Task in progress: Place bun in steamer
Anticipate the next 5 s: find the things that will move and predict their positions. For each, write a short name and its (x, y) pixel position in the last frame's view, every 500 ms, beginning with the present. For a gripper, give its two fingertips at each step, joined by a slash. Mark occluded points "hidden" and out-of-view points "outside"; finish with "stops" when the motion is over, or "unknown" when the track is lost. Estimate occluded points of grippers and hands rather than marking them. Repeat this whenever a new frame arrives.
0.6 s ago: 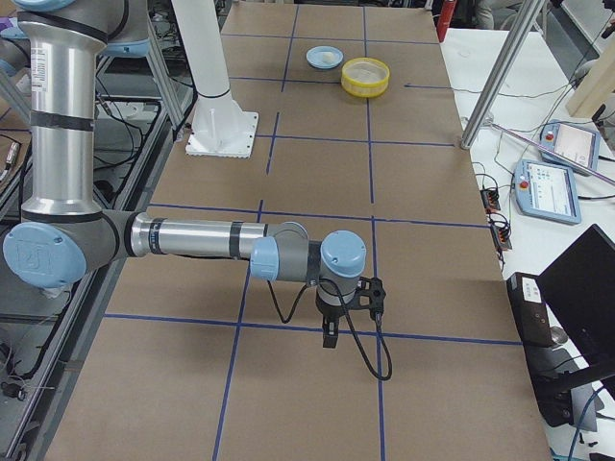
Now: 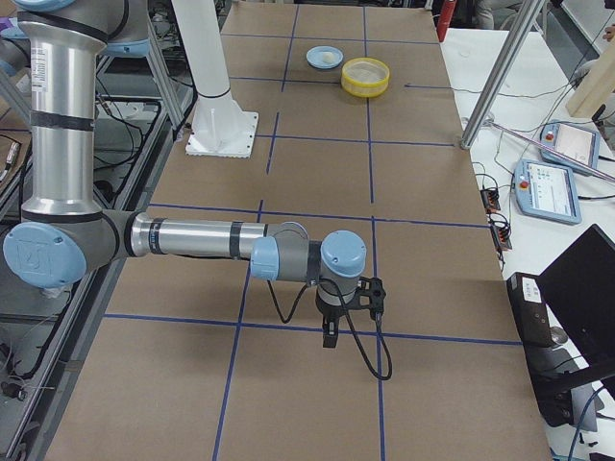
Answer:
right gripper: outside outside (352, 10)/(353, 6) (345, 24)/(346, 20) (335, 43)/(336, 38) (329, 55)/(330, 50) stops

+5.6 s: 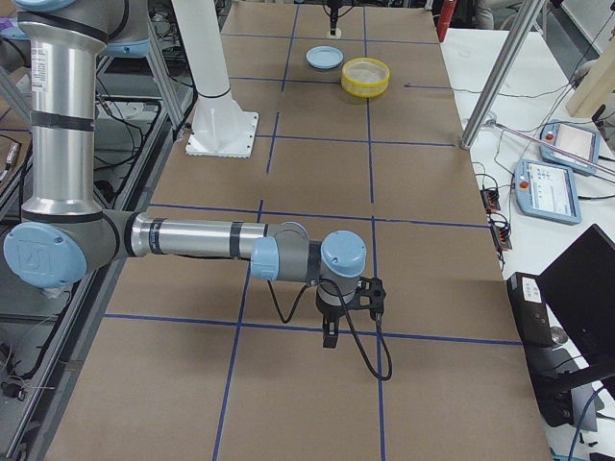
white bun: (333, 34) (349, 46) (365, 59) (369, 66) (368, 71) stops
right gripper: (332, 36)/(334, 32) (348, 48)/(350, 44) (363, 61)/(365, 57) (367, 68)/(369, 64) (367, 73)/(368, 69) (368, 70)/(369, 65) (370, 57)/(371, 52) outside outside outside outside

